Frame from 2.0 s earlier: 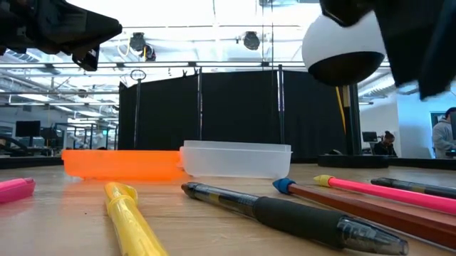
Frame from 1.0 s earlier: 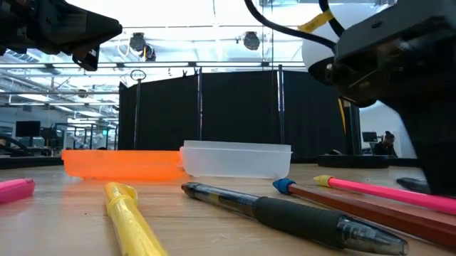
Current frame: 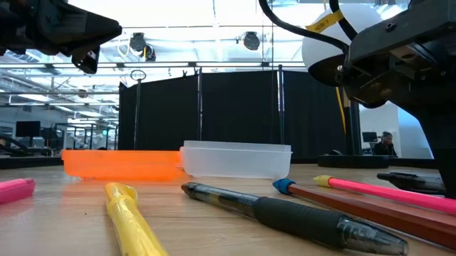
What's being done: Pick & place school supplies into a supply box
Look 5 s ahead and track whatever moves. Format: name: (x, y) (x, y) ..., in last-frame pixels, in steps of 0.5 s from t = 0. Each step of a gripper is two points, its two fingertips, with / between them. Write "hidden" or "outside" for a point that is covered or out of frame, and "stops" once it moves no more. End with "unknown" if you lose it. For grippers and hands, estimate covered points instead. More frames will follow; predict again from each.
black pen: (427, 184) (426, 184) (425, 181) (411, 148) (318, 95) (257, 105) (249, 146) hidden hidden hidden hidden
robot's left gripper: (119, 26)/(116, 22) (119, 26)/(116, 22) (116, 8)/(113, 6) (116, 7)/(113, 5) (116, 6)/(113, 4) (116, 7)/(113, 5) (116, 7)/(113, 5) (116, 7)/(113, 4) (116, 11)/(113, 8) stops
robot's right gripper: outside outside outside (411, 155)/(413, 156) (271, 75)/(274, 77) (223, 121)/(225, 122) (235, 151)/(237, 152) (240, 154)/(242, 155) (234, 151)/(237, 152) (218, 162)/(222, 165) (213, 122)/(224, 134)

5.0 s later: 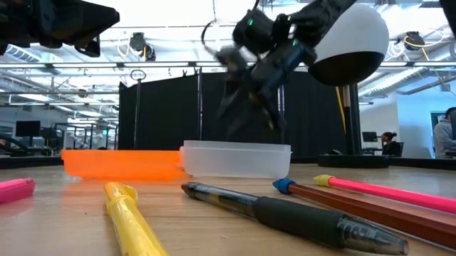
robot's left gripper: (116, 12)/(113, 10) (129, 48)/(127, 47) (129, 49)/(127, 49) (128, 54)/(127, 52) (123, 41)/(121, 40) (78, 41)/(48, 34) outside (17, 180)/outside (18, 192)/outside outside outside
robot's right gripper: (213, 122)/(224, 134) (264, 72)/(265, 77) (324, 76)/(324, 76) (353, 48)/(353, 48) (354, 62)/(354, 62) stops

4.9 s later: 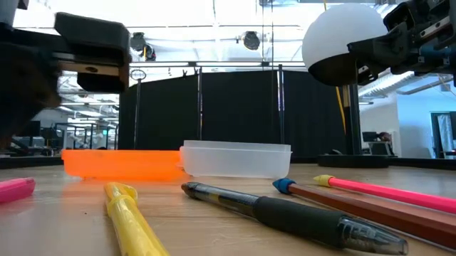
pink highlighter: (14, 190) (13, 186) (47, 160) (112, 142) (182, 139) (224, 137) hidden hidden hidden hidden hidden
robot's left gripper: outside outside (27, 172)/(20, 172) (162, 79)/(158, 81) (232, 110)/(229, 111) (220, 149)/(218, 150) (224, 151)/(216, 154) (223, 124)/(213, 128) (148, 73)/(147, 73) (142, 49)/(142, 49) (138, 76)/(138, 76)
robot's right gripper: (354, 62)/(354, 62) (354, 62)/(354, 62) (354, 62)/(354, 62) (354, 64)/(354, 64) (354, 62)/(354, 62) (353, 63)/(353, 63) (344, 72)/(344, 72) (344, 71)/(344, 71) (344, 75)/(344, 75) (343, 75)/(343, 75) (341, 91)/(341, 91)

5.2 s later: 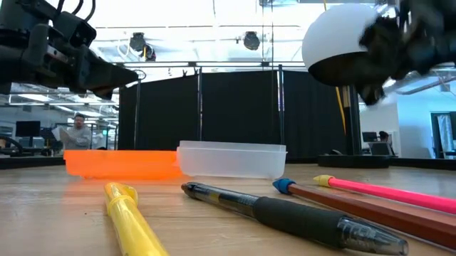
pink pencil with yellow eraser: (396, 194) (396, 194) (396, 194) (397, 193) (397, 192) (385, 183) (322, 144) (260, 105) hidden hidden (227, 149)
robot's left gripper: (138, 75)/(137, 74) (143, 72)/(142, 70) (139, 85)/(138, 83) stops
robot's right gripper: (339, 76)/(339, 76) (318, 46)/(318, 46) (281, 112)/(284, 114) (307, 170)/(326, 175) (338, 230)/(354, 227) (361, 240)/(364, 239) (315, 140)/(317, 142) (222, 41)/(223, 43) (217, 132)/(218, 133) (215, 152)/(216, 153) (207, 141)/(219, 150)

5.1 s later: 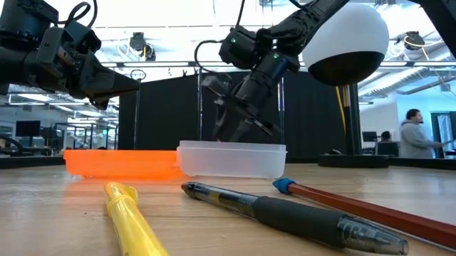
robot's left gripper: (140, 85)/(139, 83) (141, 86)/(139, 84) (140, 86)/(139, 84) (137, 96)/(136, 95) (166, 68)/(165, 66) (205, 63)/(205, 62) (260, 106)/(259, 107) (321, 108)/(291, 129) (299, 134)/(256, 153) (311, 146)/(274, 161) (315, 187)/(278, 202)
robot's right gripper: (212, 144)/(224, 152) (230, 150)/(240, 156) (233, 82)/(238, 88) (249, 49)/(249, 49) (302, 61)/(302, 61) (340, 30)/(340, 30) (351, 44)/(351, 44) (351, 41)/(351, 41) (351, 40)/(351, 40) (351, 41)/(351, 41) (351, 49)/(351, 49)

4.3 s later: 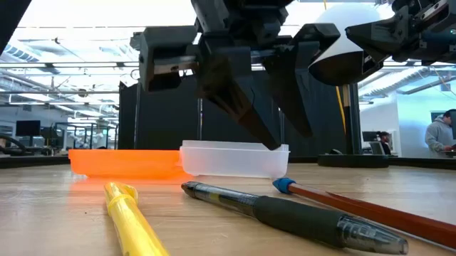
brown pencil with blue eraser: (378, 213) (377, 210) (377, 208) (361, 182) (341, 150) (298, 136) (255, 122) (229, 114) hidden hidden hidden
robot's left gripper: (308, 132)/(273, 145) (318, 184)/(281, 201) (289, 212)/(268, 219) (285, 193)/(280, 195) (269, 111)/(267, 112) (243, 79)/(242, 79) (219, 95)/(218, 95) (225, 120)/(223, 121) (217, 146)/(216, 147) (219, 148)/(211, 150) (231, 126)/(223, 130)
robot's right gripper: (351, 41)/(351, 41) (351, 46)/(351, 46) (350, 52)/(350, 52) (350, 56)/(350, 56) (351, 57)/(351, 57) (351, 63)/(351, 63) (350, 64)/(350, 64) (350, 65)/(350, 65) stops

